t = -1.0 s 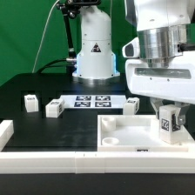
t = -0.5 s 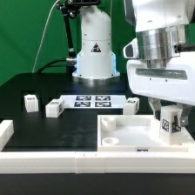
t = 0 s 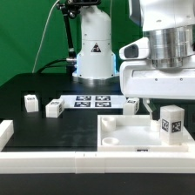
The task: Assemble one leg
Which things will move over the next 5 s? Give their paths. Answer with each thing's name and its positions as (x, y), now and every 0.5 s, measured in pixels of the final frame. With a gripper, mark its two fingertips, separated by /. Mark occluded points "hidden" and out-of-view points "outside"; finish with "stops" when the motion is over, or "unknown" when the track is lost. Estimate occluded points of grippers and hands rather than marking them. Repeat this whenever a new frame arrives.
gripper: (159, 120)/(193, 122) (158, 121)/(193, 119) (160, 122)/(191, 117) (167, 121)/(181, 118) (166, 120)/(181, 119) (164, 119)/(180, 121) (167, 119)/(178, 122) (163, 117)/(189, 123) (158, 119)/(193, 120) (157, 121)/(191, 117) (160, 121)/(185, 117)

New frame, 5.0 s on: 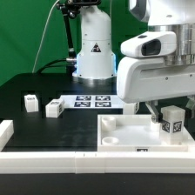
white table leg with tags: (172, 126) (172, 126) (171, 126) (171, 126) (172, 126) (173, 126) (173, 126) (173, 126) (173, 126) (173, 126) (163, 127)
white square tabletop: (140, 134) (140, 134) (140, 134) (140, 134) (140, 135) (140, 135) (140, 135) (140, 135) (140, 135) (140, 135) (134, 133)
gripper: (160, 121)/(185, 117) (165, 120)/(180, 118) (163, 119)/(179, 120) (164, 118)/(177, 121) (164, 117)/(178, 122) (158, 117)/(193, 121) (157, 119)/(193, 119) (157, 121)/(189, 117) (166, 120)/(180, 118) (164, 119)/(181, 119) (155, 118)/(170, 121)

